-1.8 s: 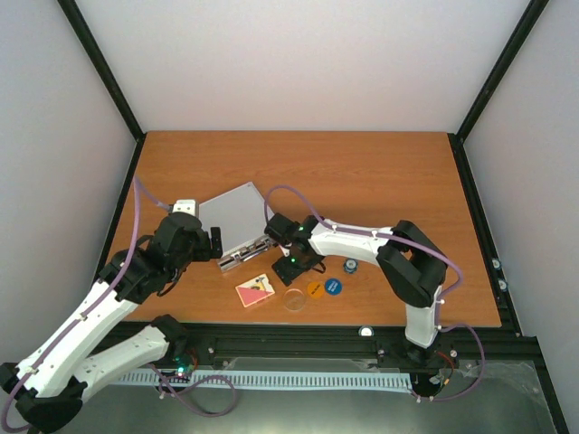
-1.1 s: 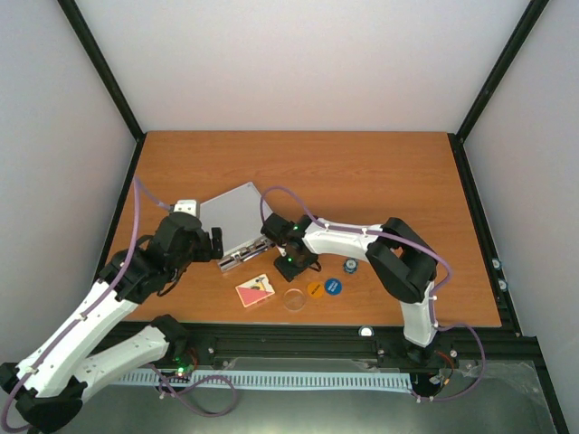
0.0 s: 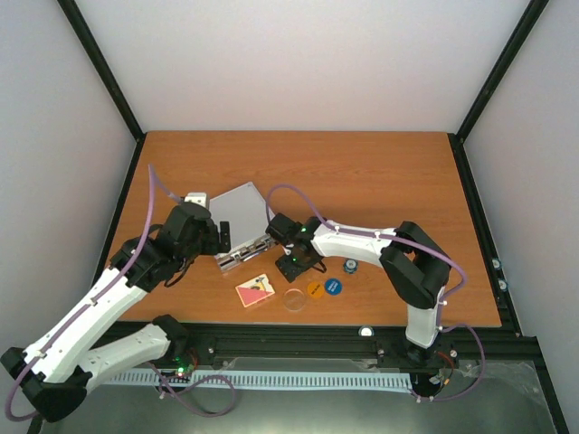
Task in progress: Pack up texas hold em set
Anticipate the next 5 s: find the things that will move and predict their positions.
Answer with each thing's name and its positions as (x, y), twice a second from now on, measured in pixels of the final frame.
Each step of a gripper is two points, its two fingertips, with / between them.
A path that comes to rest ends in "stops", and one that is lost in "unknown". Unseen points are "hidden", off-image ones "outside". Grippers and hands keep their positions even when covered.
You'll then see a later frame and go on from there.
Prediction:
robot's right gripper: (287, 274)/(306, 260) (285, 277)/(306, 261) (289, 273)/(302, 263) (291, 271)/(301, 263) (301, 261)/(301, 261) (292, 269)/(312, 256) (294, 274)/(315, 261) (302, 271)/(311, 265) (302, 271)/(311, 264) (288, 257)/(315, 241) (287, 247)/(311, 234)

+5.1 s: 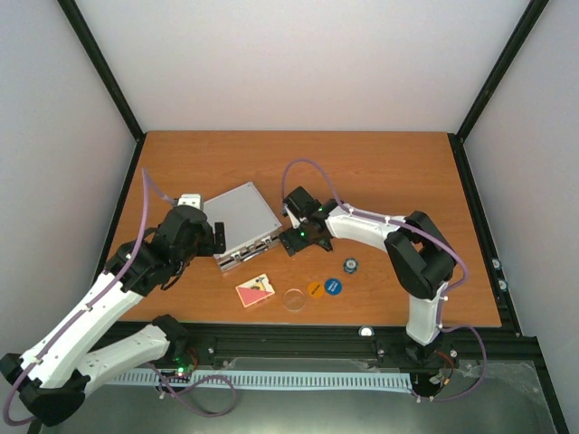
robot's right gripper: (285, 247)/(309, 234) (284, 248)/(306, 237) (283, 245)/(303, 235) (291, 242)/(303, 237) (301, 251)/(314, 246) (306, 258)/(322, 251) (303, 266)/(321, 256) (300, 264)/(317, 254) (302, 268)/(320, 257) (308, 264)/(314, 260) (294, 263)/(318, 249)

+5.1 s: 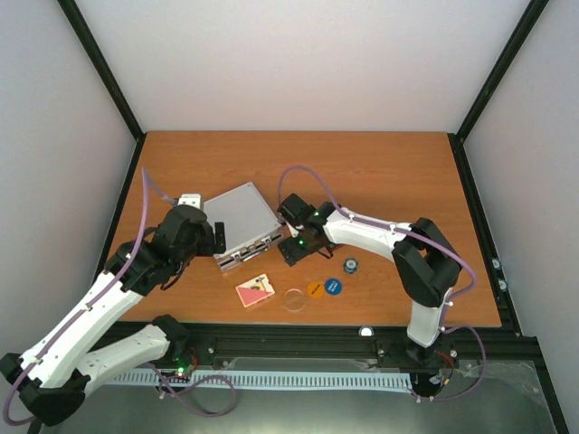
robot's left gripper: (184, 227)/(223, 227) (184, 226)/(222, 226) (184, 226)/(223, 226) (184, 226)/(223, 226) (184, 226)/(223, 226) (184, 226)/(223, 226) (187, 226)/(226, 227) (191, 225)/(230, 226) (196, 220)/(234, 224) stops
robot's right gripper: (287, 258)/(311, 244) (284, 261)/(304, 249) (283, 263)/(302, 251) (287, 260)/(298, 253) (296, 260)/(306, 253) (318, 260)/(329, 254) (336, 262)/(349, 257) (342, 251)/(373, 244) (358, 241)/(388, 241) (366, 241)/(392, 243) (374, 239)/(391, 242)

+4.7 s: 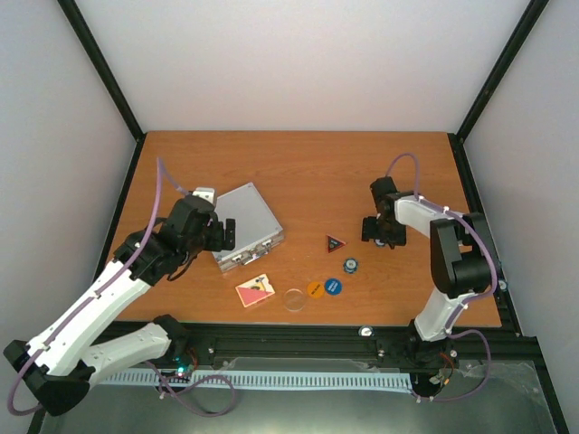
robot's left gripper: (197, 221)/(235, 225) (198, 221)/(236, 225) (198, 220)/(236, 225) (201, 223)/(238, 227) (197, 224)/(235, 227) (199, 228)/(237, 231) (204, 230)/(241, 234) (212, 229)/(247, 235) (217, 227)/(252, 234) stops
robot's right gripper: (368, 239)/(392, 242) (376, 239)/(391, 242) (379, 241)/(386, 242) (372, 246)/(388, 249) (369, 242)/(387, 246) (368, 243)/(388, 247) (369, 241)/(389, 245) (361, 260)/(383, 263) (349, 305)/(375, 305) (360, 327)/(385, 331) (355, 329)/(379, 330)

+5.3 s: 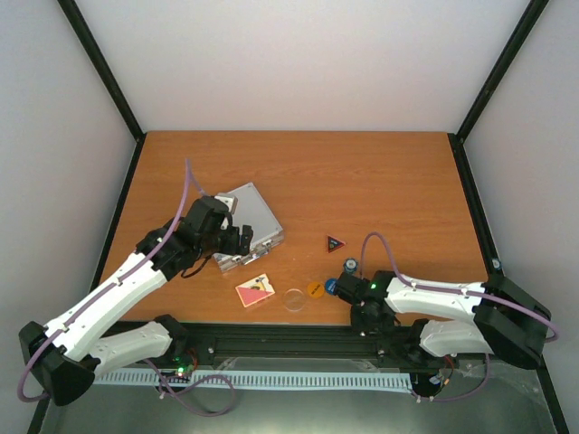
dark poker chip with white centre: (365, 331) hidden hidden hidden hidden (351, 262) stops
robot's right gripper: (358, 331)/(377, 332) (360, 326)/(374, 327) (346, 296)/(360, 296) (346, 268)/(360, 267) (346, 261)/(359, 260) (346, 264)/(359, 262) (345, 262)/(358, 260) (344, 264)/(357, 262) (341, 264)/(361, 262) stops

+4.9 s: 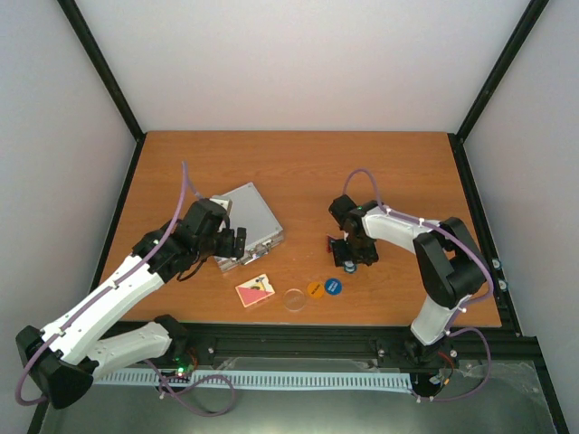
robot's right gripper: (340, 264)/(363, 262) (342, 265)/(363, 262) (345, 267)/(364, 265) (344, 267)/(366, 265) (340, 253)/(372, 251) (348, 248)/(380, 248) (351, 252)/(382, 251) (351, 254)/(383, 254) (353, 258)/(385, 257) (348, 245)/(380, 245) (339, 261)/(371, 258)

